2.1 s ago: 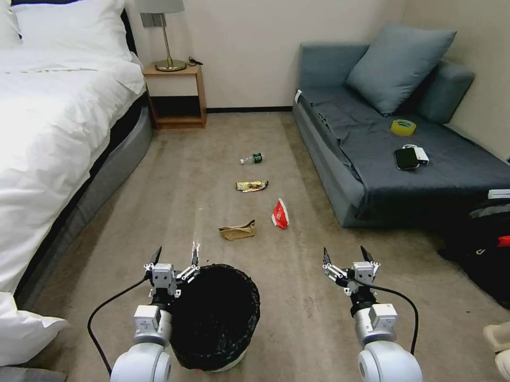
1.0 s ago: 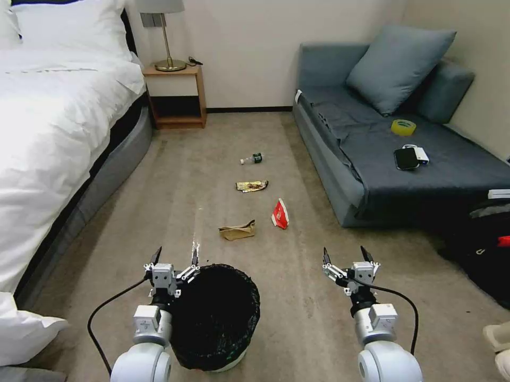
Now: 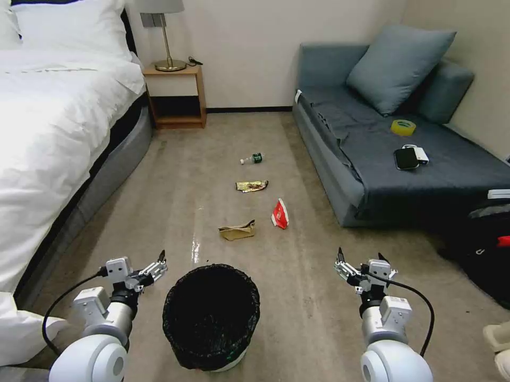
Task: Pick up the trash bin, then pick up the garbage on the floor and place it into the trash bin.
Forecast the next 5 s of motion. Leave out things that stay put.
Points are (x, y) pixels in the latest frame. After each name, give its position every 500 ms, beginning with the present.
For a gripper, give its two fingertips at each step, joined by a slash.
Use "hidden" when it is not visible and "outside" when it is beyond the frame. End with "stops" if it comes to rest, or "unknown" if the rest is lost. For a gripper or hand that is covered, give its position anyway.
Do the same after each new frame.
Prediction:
trash bin with black liner: (212, 318) (212, 318) (212, 318) (214, 315) (215, 309) (213, 291) (206, 273) (192, 267) (185, 263) (180, 260) (176, 257)
red and white wrapper: (280, 215) (280, 215) (280, 215) (280, 215) (280, 215) (280, 215) (280, 215) (280, 215) (280, 215) (281, 220) (282, 225)
brown paper bag: (237, 232) (237, 232) (237, 232) (237, 232) (237, 232) (237, 232) (237, 232) (237, 232) (237, 232) (237, 238) (237, 244)
robot's left gripper: (127, 261)/(164, 253) (145, 292)/(179, 284) (155, 305)/(188, 298) (169, 303)/(184, 299) (176, 297)/(178, 297) (173, 277)/(175, 277) (165, 262)/(166, 262) (151, 260)/(153, 259) (143, 257)/(144, 257) (139, 256)/(141, 255) (132, 252)/(133, 251)
robot's right gripper: (381, 257)/(341, 251) (374, 257)/(336, 251) (373, 257)/(335, 252) (376, 257)/(338, 252) (377, 258)/(339, 252) (377, 255)/(338, 249) (375, 250)/(334, 250) (368, 254)/(328, 256) (362, 255)/(322, 259) stops

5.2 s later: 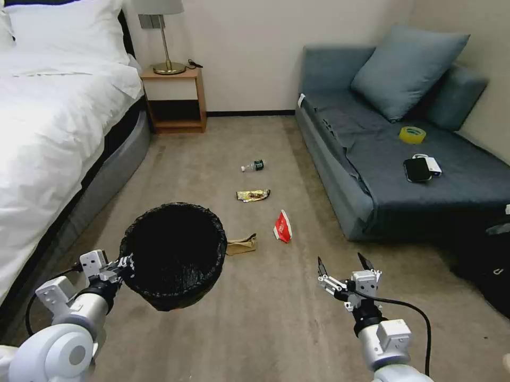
trash bin with black liner: (174, 255) (172, 254) (171, 252) (166, 252) (161, 251) (156, 251) (151, 251) (145, 252) (139, 252) (135, 253) (134, 254)
red and white wrapper: (283, 228) (283, 230) (284, 241) (286, 252) (287, 262) (289, 273) (290, 283) stops
brown paper bag: (237, 246) (237, 249) (236, 262) (235, 274) (235, 286) (235, 298) (234, 310) stops
robot's left gripper: (132, 251)/(133, 251) (131, 250)/(132, 249) (130, 249)/(131, 248) (124, 247)/(126, 246) (120, 247)/(121, 246) (117, 249)/(119, 248) (110, 248)/(112, 247) (100, 248)/(102, 247) (95, 250)/(96, 250) stops
robot's right gripper: (360, 257)/(320, 261) (359, 257)/(320, 261) (359, 256)/(320, 260) (357, 257)/(318, 261) (356, 256)/(318, 260) (348, 255)/(311, 260) (315, 257)/(285, 263) (297, 271)/(272, 274) (292, 280)/(268, 282) (307, 272)/(283, 275) (303, 281)/(280, 285)

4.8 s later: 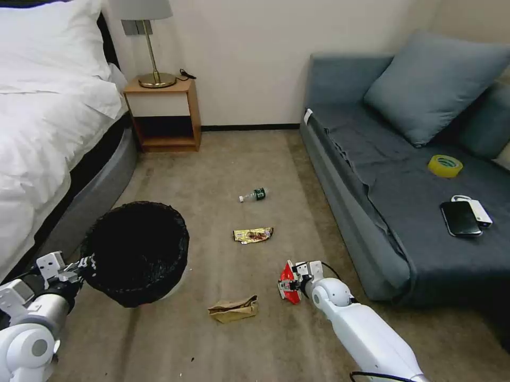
trash bin with black liner: (135, 254) (132, 255) (131, 256) (143, 258) (161, 261) (199, 271) (228, 280) (216, 274) (204, 268) (187, 262) (157, 260)
red and white wrapper: (290, 283) (289, 283) (288, 283) (296, 258) (295, 230) (263, 188) (218, 223) (210, 245) (203, 268) (190, 286) (162, 284)
robot's left gripper: (94, 252)/(95, 251) (91, 254)/(93, 253) (89, 255)/(91, 254) (93, 255)/(95, 254) (125, 257)/(127, 256) (163, 262)/(164, 261) (192, 265)/(193, 265) (193, 264)/(194, 263) (188, 261)/(189, 261) (140, 255)/(142, 254) (112, 253)/(114, 252)
robot's right gripper: (304, 278)/(280, 282) (299, 284)/(280, 287) (291, 285)/(286, 286) (289, 282)/(289, 282) (305, 221)/(305, 221) (266, 196)/(265, 196) (225, 227)/(225, 227) (223, 260)/(223, 260) (230, 255)/(214, 268) (245, 226)/(217, 246) (250, 243)/(224, 259)

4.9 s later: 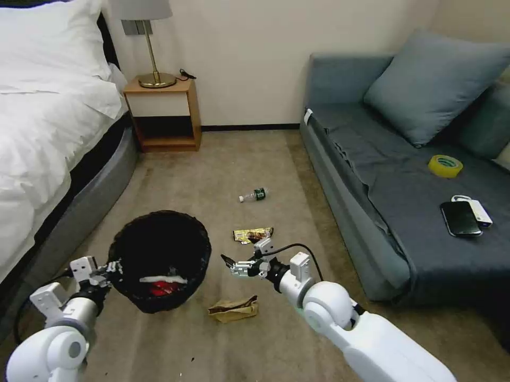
trash bin with black liner: (159, 261) (149, 255) (150, 255) (146, 255) (142, 255) (142, 255) (142, 255) (145, 256) (149, 257) (153, 258) (156, 259)
red and white wrapper: (163, 285) (155, 279) (156, 279) (153, 279) (149, 279) (149, 279) (149, 279) (152, 280) (156, 281) (159, 282) (163, 282)
brown paper bag: (234, 310) (234, 310) (234, 310) (234, 310) (234, 310) (234, 310) (234, 310) (244, 274) (257, 229) (239, 205) (173, 212)
robot's left gripper: (119, 256)/(121, 255) (109, 251)/(110, 250) (109, 250)/(111, 249) (105, 252)/(107, 251) (101, 252)/(103, 252) (102, 251)/(104, 250) (101, 252)/(103, 251) (105, 252)/(107, 251) (109, 253)/(110, 252) (115, 254)/(117, 253) (120, 254)/(122, 253)
robot's right gripper: (250, 240)/(224, 257) (251, 258)/(229, 277) (247, 283)/(231, 307) (232, 298)/(221, 327) (238, 294)/(227, 321) (242, 300)/(234, 320) (239, 309)/(237, 315) (245, 301)/(245, 301) (275, 241)/(275, 241) (251, 195)/(251, 195) (194, 204)/(194, 204)

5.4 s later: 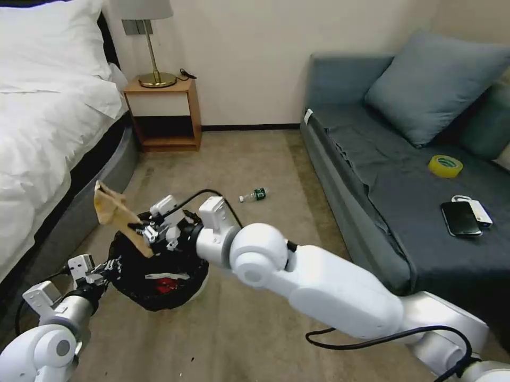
brown paper bag: (120, 217) (144, 250) (161, 268) (169, 265) (178, 263) (182, 261) (182, 260) (182, 259) (179, 258) stops
robot's right gripper: (134, 227)/(134, 227) (143, 246)/(140, 247) (161, 238)/(140, 255) (233, 195)/(200, 213) (298, 204)/(263, 218) (315, 218)/(278, 228) (324, 219)/(286, 229) (325, 222)/(287, 232) (321, 224)/(283, 235) stops

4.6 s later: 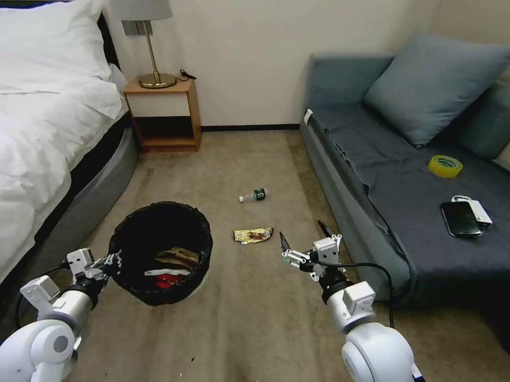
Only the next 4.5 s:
trash bin with black liner: (161, 253) (160, 253) (157, 253) (156, 252) (155, 252) (152, 251) (152, 251) (150, 251) (148, 250) (144, 249)
red and white wrapper: (167, 279) (167, 278) (164, 278) (163, 278) (161, 277) (159, 276) (159, 276) (157, 275) (155, 274) (152, 273)
brown paper bag: (178, 258) (177, 257) (175, 257) (173, 257) (172, 256) (170, 255) (169, 255) (168, 255) (166, 254) (163, 253)
robot's left gripper: (122, 248)/(123, 247) (121, 248)/(122, 247) (118, 249)/(120, 248) (117, 248)/(118, 247) (115, 248)/(117, 247) (112, 247)/(114, 247) (112, 247)/(114, 246) (110, 247)/(111, 246) (108, 247)/(109, 246) (104, 245)/(106, 245)
robot's right gripper: (320, 224)/(283, 236) (320, 224)/(283, 236) (318, 225)/(281, 237) (316, 225)/(280, 237) (316, 226)/(279, 238) (314, 226)/(277, 239) (311, 226)/(276, 239) (306, 225)/(271, 238) (302, 224)/(268, 238) (296, 226)/(262, 240)

